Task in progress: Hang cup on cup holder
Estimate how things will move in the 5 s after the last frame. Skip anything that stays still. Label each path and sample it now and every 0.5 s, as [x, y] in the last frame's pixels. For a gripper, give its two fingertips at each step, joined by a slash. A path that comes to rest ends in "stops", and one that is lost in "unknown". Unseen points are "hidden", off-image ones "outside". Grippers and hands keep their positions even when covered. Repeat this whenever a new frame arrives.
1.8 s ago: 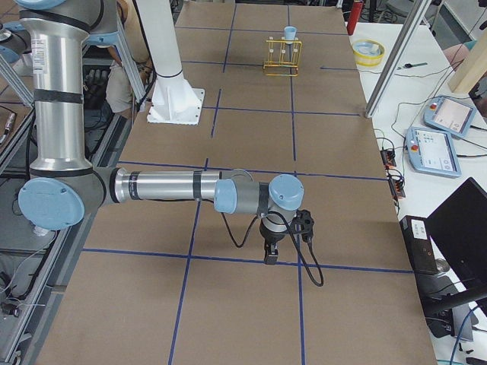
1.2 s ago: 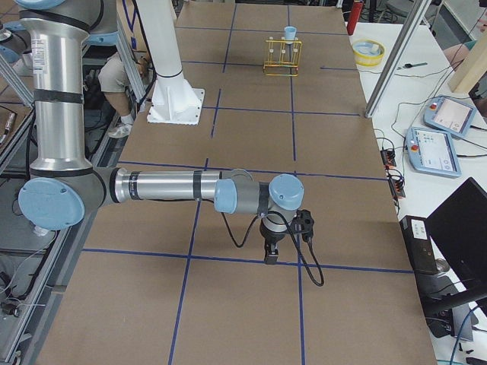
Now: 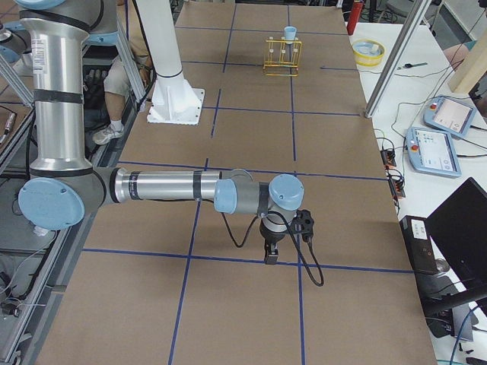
robot's left gripper: outside outside/[286, 4] outside/[289, 7] [295, 5]/[291, 13] [285, 18]/[281, 24] [277, 20]/[275, 26] [280, 19]/[279, 25] [284, 25]/[282, 32] [284, 29]/[283, 36] [287, 33]/[286, 40] [289, 33]/[289, 41]

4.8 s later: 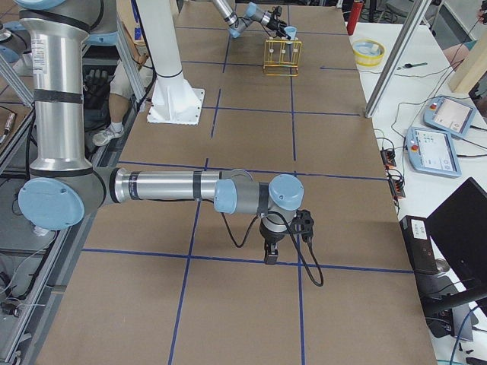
light blue cup: [290, 34] [291, 34] [291, 33] [291, 23] [290, 14] [288, 10] [284, 9] [278, 11] [270, 17] [269, 20] [269, 23]
robot's left gripper: [289, 34]/[288, 41] [290, 33]/[289, 41] [291, 34]/[291, 40] [298, 26]/[296, 32] [295, 13]/[290, 22] [293, 3]/[288, 15] [288, 4]/[286, 14] [279, 13]/[279, 19] [271, 19]/[271, 22] [269, 24]/[269, 24] [269, 28]/[268, 28]

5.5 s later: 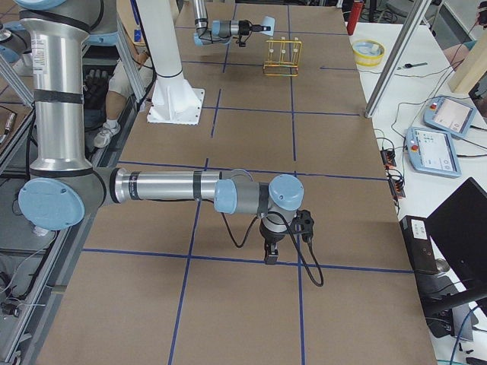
light blue cup: [268, 26] [268, 27] [269, 29] [270, 35] [272, 40] stops
robot's left gripper: [269, 31]/[268, 30] [269, 32]/[269, 31] [269, 34]/[269, 33] [270, 37]/[269, 35] [270, 39]/[269, 37] [268, 40]/[268, 38] [271, 35]/[271, 34] [280, 18]/[280, 19] outside/[287, 6] outside/[288, 6] outside/[288, 9]

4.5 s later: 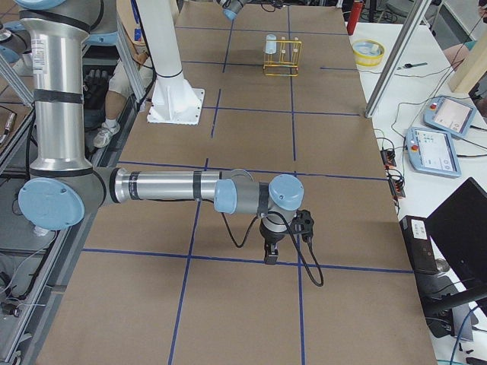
robot's left gripper: outside/[288, 7] outside/[288, 8] outside/[286, 6] [286, 0]/[284, 8] [282, 3]/[280, 8] [279, 2]/[276, 6] outside stops

